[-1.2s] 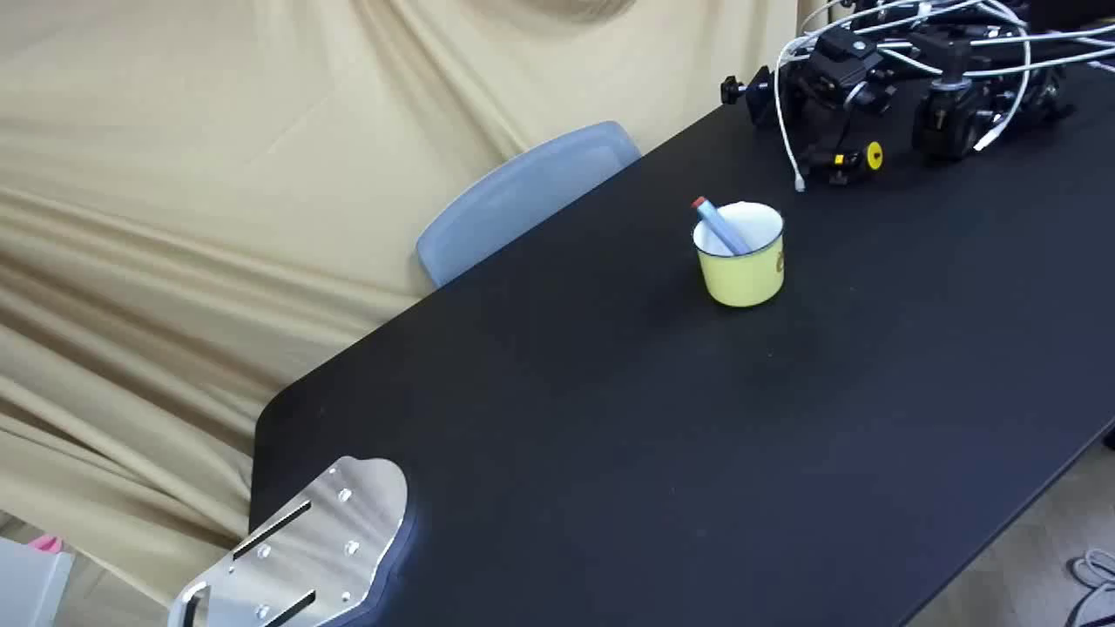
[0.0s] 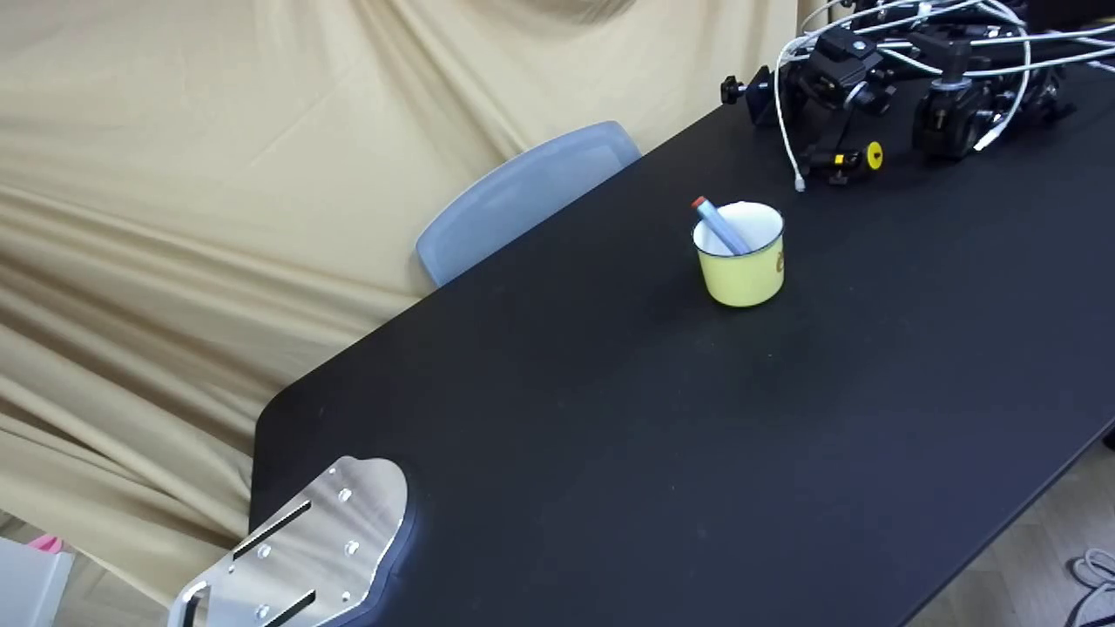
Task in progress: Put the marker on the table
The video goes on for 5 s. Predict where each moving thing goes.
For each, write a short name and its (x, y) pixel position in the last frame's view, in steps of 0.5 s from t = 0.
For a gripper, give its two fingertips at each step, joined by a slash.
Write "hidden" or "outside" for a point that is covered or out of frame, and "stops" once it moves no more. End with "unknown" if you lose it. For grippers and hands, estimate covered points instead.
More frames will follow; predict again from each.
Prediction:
gripper: outside/(1107, 6) outside/(909, 46) (836, 12)/(739, 74) (819, 14)/(729, 71) (843, 52)/(764, 106) (790, 82)/(728, 135) (741, 120)/(681, 166) (756, 153)/(704, 201) (740, 172)/(696, 219) (713, 188)/(685, 222) (706, 202)/(696, 213)

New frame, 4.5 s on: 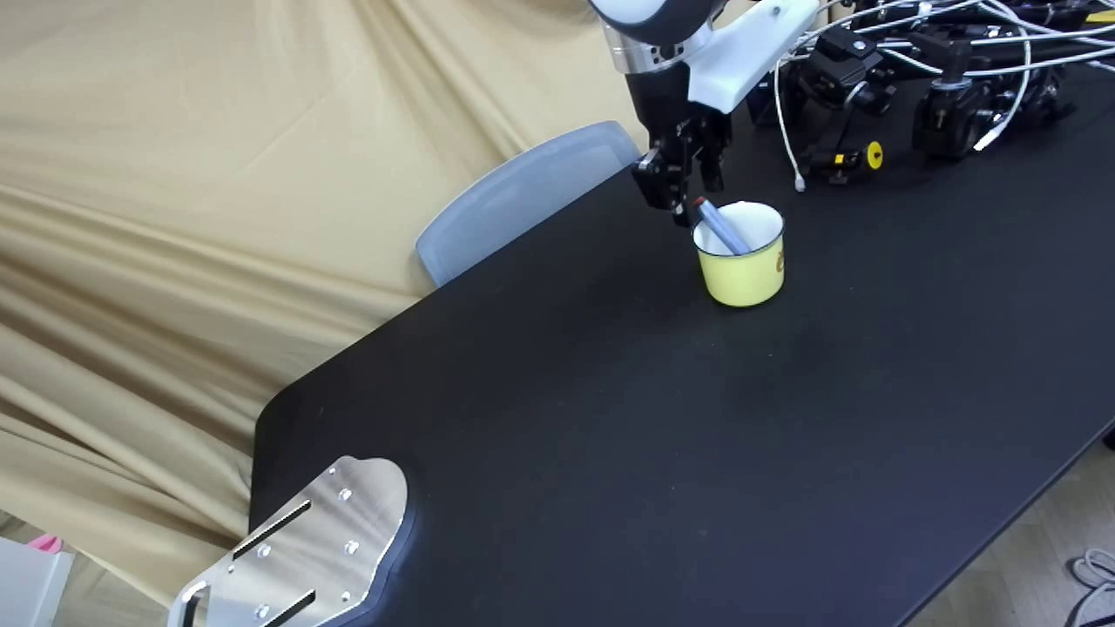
blue-grey marker with red cap: (733, 242) (732, 227) (731, 212) (744, 182) (800, 163) (854, 165) (877, 184) (889, 209) (901, 235) (896, 245) (891, 259)
gripper: (713, 189)/(686, 222) (706, 202)/(696, 213) (697, 181)/(687, 193) (706, 133)/(694, 145) (762, 105)/(748, 116) (830, 111)/(813, 121) (855, 133)/(838, 142) (869, 163)/(851, 171) (883, 188)/(865, 194) (878, 200)/(860, 206) (875, 205)/(844, 216)

